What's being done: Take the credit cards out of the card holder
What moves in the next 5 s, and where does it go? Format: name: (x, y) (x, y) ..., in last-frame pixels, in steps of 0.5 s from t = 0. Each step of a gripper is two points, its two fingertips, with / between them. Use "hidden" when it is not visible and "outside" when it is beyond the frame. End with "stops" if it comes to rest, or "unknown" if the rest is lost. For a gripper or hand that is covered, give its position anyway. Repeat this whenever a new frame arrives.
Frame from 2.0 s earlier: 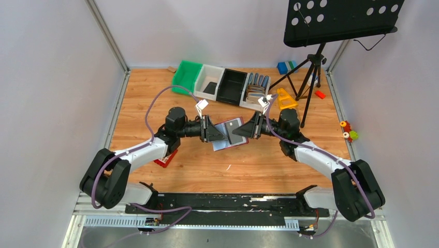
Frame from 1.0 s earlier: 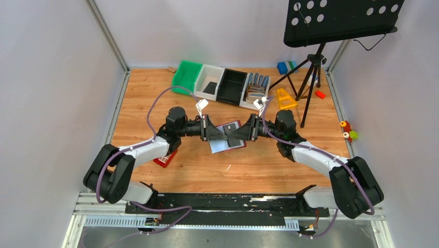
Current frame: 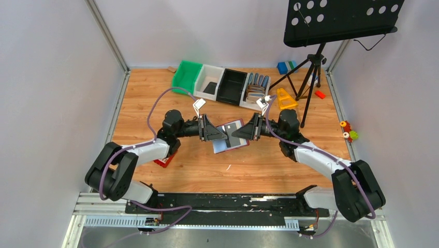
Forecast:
red card holder: (230, 136) (234, 135) (244, 139) (249, 143) (248, 143) (247, 140) (246, 140) (244, 135) (241, 130) (239, 130) (237, 131)
black credit card: (231, 136) (229, 135) (219, 134) (209, 111) (205, 81) (208, 85) stops
robot's left gripper: (227, 136)/(227, 136) (227, 136)/(227, 136) (216, 140)/(216, 140) (204, 113)/(204, 113) (204, 78)/(204, 78) (209, 86)/(209, 86) (200, 82)/(210, 87) (185, 90)/(202, 90) (205, 123)/(215, 123) (219, 134)/(227, 137) (229, 133)/(232, 134)
robot's right gripper: (232, 134)/(232, 134) (234, 133)/(234, 133) (247, 133)/(247, 134) (253, 141)/(254, 142) (251, 140)/(252, 140) (250, 138)/(251, 138) (249, 137)/(250, 138) (248, 133)/(249, 133) (245, 127)/(246, 127) stops

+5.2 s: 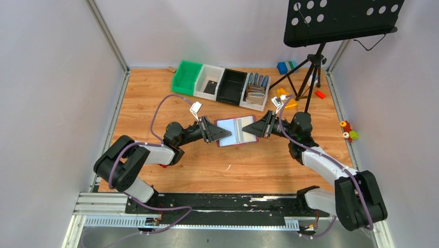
red card holder: (237, 131) (236, 132) (235, 134) (235, 136) (233, 139) (233, 141) (233, 142) stops
robot's left gripper: (231, 132)/(231, 133) (230, 134)/(230, 134) (230, 134)/(230, 134) (233, 138)/(233, 138) (234, 140)/(234, 140) (234, 143)/(234, 143) (235, 144)/(235, 144) stops
robot's right gripper: (243, 128)/(243, 128) (244, 133)/(246, 132) (246, 138)/(248, 137) (245, 143)/(245, 142) (241, 145)/(242, 145) (238, 147)/(240, 147) stops

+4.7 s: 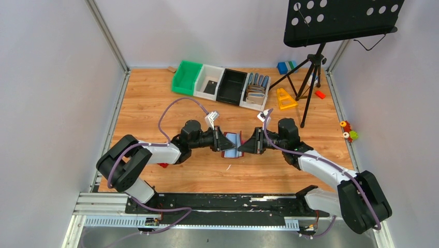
robot's right gripper: (238, 149)/(238, 148) (237, 149)/(238, 149) (237, 150)/(239, 150) (237, 150)/(243, 150) (237, 150)/(245, 150) (240, 150)/(248, 150) (241, 150)/(249, 151) (243, 149)/(250, 151) (242, 149)/(250, 151) (243, 149)/(249, 150) (247, 148)/(249, 148)

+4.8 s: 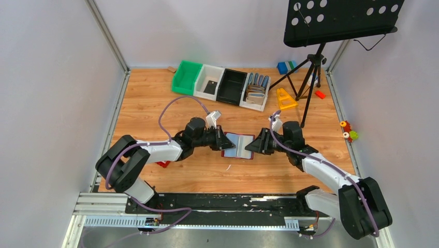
robot's left gripper: (235, 146)/(235, 146) (235, 149)/(235, 149) (234, 154)/(234, 154) (234, 154)/(234, 154) (234, 155)/(234, 155) (236, 155)/(236, 155) (236, 155)/(236, 155) (237, 156)/(237, 156) (234, 155)/(242, 155) (234, 155)/(241, 156) (235, 155)/(237, 156)
robot's right gripper: (245, 147)/(249, 148) (247, 150)/(249, 151) (248, 155)/(249, 155) (247, 154)/(249, 154) (247, 155)/(249, 155) (247, 156)/(248, 156) (245, 155)/(247, 156) stops

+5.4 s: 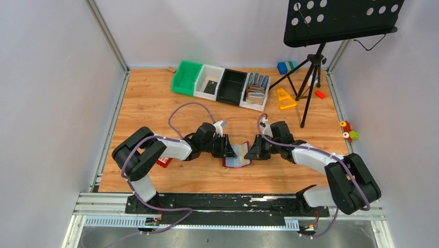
red card holder: (237, 155) (241, 144) (236, 141) (232, 138) (230, 139) (231, 140) stops
gold credit card: (244, 154) (247, 142) (243, 140) (240, 138) (238, 138) (239, 140) (239, 141) (240, 143) (239, 144) stops
robot's left gripper: (232, 156)/(236, 156) (216, 145)/(227, 146) (216, 144)/(228, 146) (223, 139)/(226, 139) (220, 139)/(220, 139) (222, 140)/(222, 140) (217, 136)/(220, 136) (225, 146)/(226, 148) (233, 147)/(234, 149) (231, 145)/(231, 145) (229, 145)/(229, 145)
robot's right gripper: (245, 157)/(246, 157) (250, 147)/(251, 147) (248, 142)/(249, 142) (244, 143)/(245, 142) (242, 142)/(245, 140) (241, 142)/(242, 141) (243, 144)/(243, 144) stops

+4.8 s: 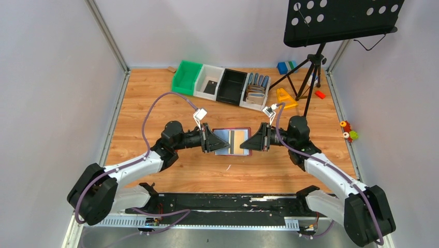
red card holder: (232, 142) (232, 142) (236, 140) (243, 140) (250, 138) (251, 136) (252, 136) (252, 135) (251, 135) stops
gold credit card: (237, 143) (237, 143) (232, 140) (219, 128) (204, 102) (217, 97) (228, 88) (233, 88) (232, 91) stops
robot's left gripper: (229, 145)/(229, 145) (231, 145)/(231, 146) (229, 145)/(229, 145) (216, 136)/(216, 136) (201, 104)/(201, 104) (214, 99)/(214, 99) (228, 90)/(228, 90) (232, 91)/(232, 91) (224, 94)/(228, 95) (213, 97)/(219, 99) (198, 128)/(213, 133)
robot's right gripper: (240, 145)/(241, 145) (240, 146)/(240, 146) (241, 145)/(241, 145) (251, 140)/(251, 140) (254, 141)/(255, 141) (256, 139)/(257, 139) (256, 139)/(257, 139) (256, 139)/(257, 139) (256, 138)/(256, 138) (256, 137)/(257, 137) (253, 141)/(254, 141)

